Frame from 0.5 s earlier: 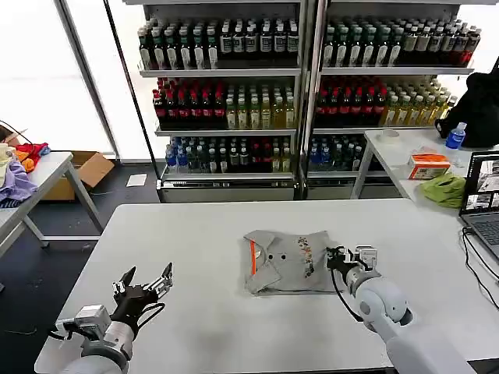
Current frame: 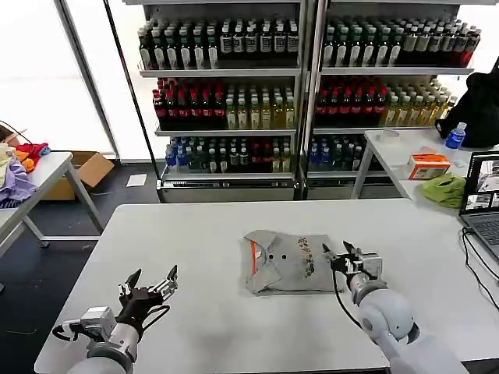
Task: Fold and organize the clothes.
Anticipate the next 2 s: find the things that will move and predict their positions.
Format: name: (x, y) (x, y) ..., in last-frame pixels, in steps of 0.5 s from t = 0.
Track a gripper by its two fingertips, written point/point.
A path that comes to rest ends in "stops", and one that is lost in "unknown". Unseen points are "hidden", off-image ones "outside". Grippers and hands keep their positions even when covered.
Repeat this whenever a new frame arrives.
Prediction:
robot's left gripper: (146, 268)/(176, 265) (137, 261)/(167, 257) (136, 250)/(167, 247) (140, 248)/(170, 246) (143, 249)/(173, 248)
robot's right gripper: (321, 242)/(347, 238) (337, 227)/(365, 221) (400, 220)/(434, 216) (410, 221)/(446, 218) (409, 224)/(445, 223)

